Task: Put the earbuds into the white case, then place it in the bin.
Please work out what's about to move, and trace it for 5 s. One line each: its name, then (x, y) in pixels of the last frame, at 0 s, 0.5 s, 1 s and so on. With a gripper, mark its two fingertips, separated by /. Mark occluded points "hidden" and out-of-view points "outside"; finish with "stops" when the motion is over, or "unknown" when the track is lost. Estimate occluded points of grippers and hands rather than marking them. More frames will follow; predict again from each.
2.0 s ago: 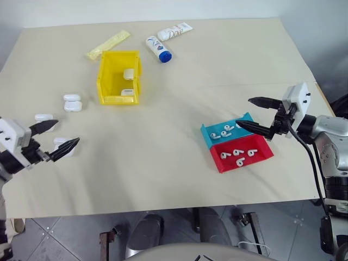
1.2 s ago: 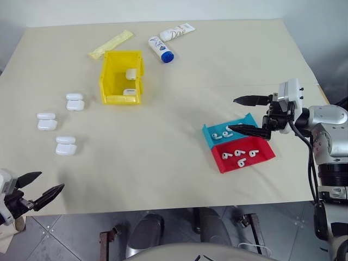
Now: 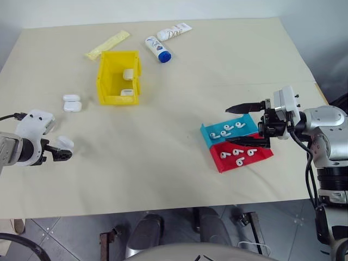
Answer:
white earbud charging case: (64, 146) (66, 146) (67, 147) (96, 131) (146, 103) (165, 133) (179, 154) (191, 161) stops
white earbud: (251, 152) (252, 152) (251, 152) (251, 152) (254, 153) (255, 153) (259, 155) stops
white earbud: (240, 162) (241, 162) (239, 161) (240, 161) (243, 162) (244, 162) (247, 164) stops
white earbud: (228, 128) (229, 128) (227, 127) (228, 128) (232, 128) (233, 129) (236, 130) stops
red and blue tray: (237, 143) (238, 143) (236, 142) (237, 142) (240, 143) (241, 143) (244, 145) stops
left gripper: (59, 138)/(72, 154) (61, 137)/(77, 153) (61, 140)/(78, 155) (91, 125)/(108, 140) (142, 96)/(159, 114) (166, 123)/(176, 145) (181, 143)/(189, 167) (193, 148)/(202, 173) stops
right gripper: (225, 111)/(225, 139) (229, 112)/(227, 140) (231, 113)/(229, 141) (238, 113)/(233, 140) (250, 113)/(239, 138) (298, 148)/(279, 168) (275, 149)/(259, 173) (258, 143)/(251, 164) (263, 144)/(259, 161) (261, 145)/(258, 159) (261, 148)/(259, 159)

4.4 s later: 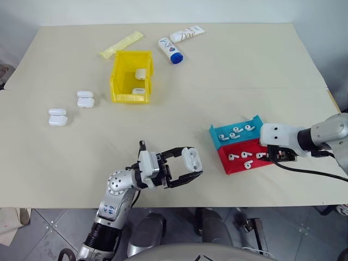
white earbud charging case: (192, 160) (192, 160) (193, 160) (195, 155) (200, 148) (202, 141) (201, 140) (202, 141) (205, 143) stops
white earbud: (260, 156) (260, 156) (257, 153) (244, 138) (225, 132) (206, 131) (201, 128) (203, 130) (206, 136) stops
left gripper: (193, 147)/(203, 172) (193, 148)/(203, 172) (194, 147)/(204, 171) (195, 143)/(207, 166) (202, 137)/(208, 161) (204, 130)/(211, 155) (203, 128)/(210, 154) (204, 129)/(211, 155) (206, 131)/(213, 157) stops
right gripper: (261, 144)/(258, 159) (261, 147)/(259, 160) (258, 149)/(256, 156) (243, 135)/(241, 143) (223, 128)/(221, 136) (204, 126)/(202, 135) (200, 124)/(197, 132) (202, 126)/(199, 134) (205, 131)/(202, 140) stops

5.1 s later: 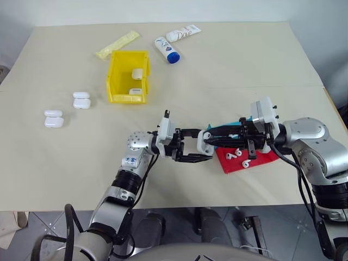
white earbud charging case: (206, 143) (206, 142) (202, 140) (201, 137) (188, 132) (177, 131) (172, 139) (172, 145) stops
white earbud: (207, 136) (207, 135) (220, 130) (203, 169) stops
left gripper: (207, 131)/(213, 157) (207, 130)/(213, 157) (204, 128)/(209, 154) (203, 126)/(208, 151) (191, 120)/(197, 145) (181, 120)/(185, 144) (176, 128)/(181, 153) (174, 133)/(182, 158) stops
right gripper: (204, 132)/(203, 141) (205, 130)/(204, 140) (209, 125)/(208, 141) (209, 123)/(208, 138) (252, 140)/(242, 155) (299, 156)/(279, 173) (300, 158)/(279, 178) (273, 146)/(259, 169) (260, 153)/(254, 172) (259, 154)/(253, 172) (258, 154)/(252, 171)

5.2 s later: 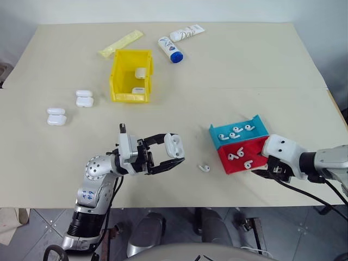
white earbud charging case: (174, 146) (174, 146) (174, 145) (175, 145) (175, 144) (174, 144) (173, 144) (173, 143) (173, 143) (182, 142) (192, 141)
white earbud: (248, 164) (248, 164) (247, 163) (247, 163) (247, 163) (247, 163) (247, 163) (247, 162) (246, 162) (230, 139) (208, 121)
left gripper: (176, 134)/(185, 159) (176, 134)/(185, 159) (176, 133)/(185, 158) (176, 133)/(186, 157) (176, 132)/(186, 156) (175, 132)/(185, 156) (175, 132)/(185, 156) (175, 131)/(184, 156) (175, 131)/(184, 156) (185, 130)/(192, 156) (194, 128)/(200, 156)
right gripper: (257, 154)/(251, 171) (254, 153)/(248, 169) (251, 151)/(245, 167) (248, 152)/(241, 168) (244, 154)/(238, 170) (244, 154)/(238, 170) (244, 155)/(239, 169) (244, 157)/(240, 167) (245, 158)/(242, 165) (228, 134)/(225, 142) (205, 115)/(202, 124)

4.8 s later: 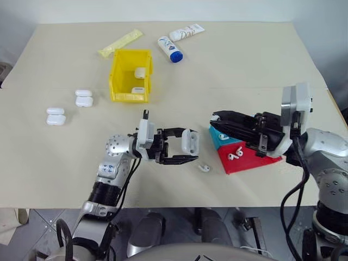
white earbud charging case: (190, 142) (194, 138) (194, 138) (195, 139) (195, 140) (192, 135) (176, 117) (174, 114) (178, 123) (179, 132) (179, 133)
white earbud: (215, 118) (197, 125) (197, 126) (199, 131) (199, 134) (197, 129) (179, 111) (176, 109) (180, 117) (181, 126) (181, 127)
left gripper: (193, 130)/(198, 157) (196, 125)/(202, 154) (196, 125)/(202, 153) (197, 126)/(203, 155) (196, 127)/(202, 155) (194, 123)/(200, 149) (177, 106)/(185, 129) (175, 104)/(184, 126) (178, 112)/(188, 135) (179, 120)/(190, 143) (179, 122)/(191, 145)
right gripper: (213, 113)/(210, 122) (195, 119)/(191, 128) (195, 121)/(191, 129) (196, 125)/(194, 134) (196, 128)/(195, 138) (201, 116)/(195, 142) (278, 148)/(263, 164) (289, 134)/(271, 152) (268, 120)/(256, 136) (247, 117)/(244, 129) (247, 118)/(245, 130)

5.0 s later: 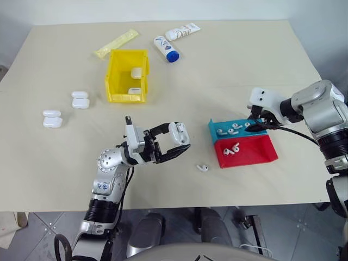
white earbud charging case: (179, 133) (179, 134) (179, 133) (178, 133) (178, 133) (178, 133) (184, 130) (194, 127) (196, 128) (197, 128) (197, 130)
white earbud: (181, 127) (181, 128) (180, 127) (179, 126) (179, 126) (179, 126) (186, 124) (197, 121) (200, 122) (201, 123) (201, 125)
white earbud: (237, 126) (237, 126) (235, 125) (234, 124) (234, 124) (233, 122) (222, 106) (205, 122) (203, 126) (202, 133) (202, 135)
left gripper: (179, 122)/(191, 145) (180, 123)/(191, 146) (179, 122)/(191, 144) (178, 121)/(190, 144) (178, 121)/(190, 143) (178, 121)/(190, 143) (184, 119)/(195, 141) (195, 115)/(203, 140) (198, 116)/(205, 142) (198, 117)/(206, 144) (198, 119)/(206, 145)
right gripper: (247, 118)/(245, 130) (247, 118)/(245, 130) (239, 116)/(237, 128) (234, 116)/(232, 127) (232, 117)/(230, 127) (231, 119)/(230, 125) (220, 102)/(218, 110) (204, 118)/(201, 126) (202, 121)/(198, 130) (201, 128)/(197, 136) (200, 130)/(197, 139)

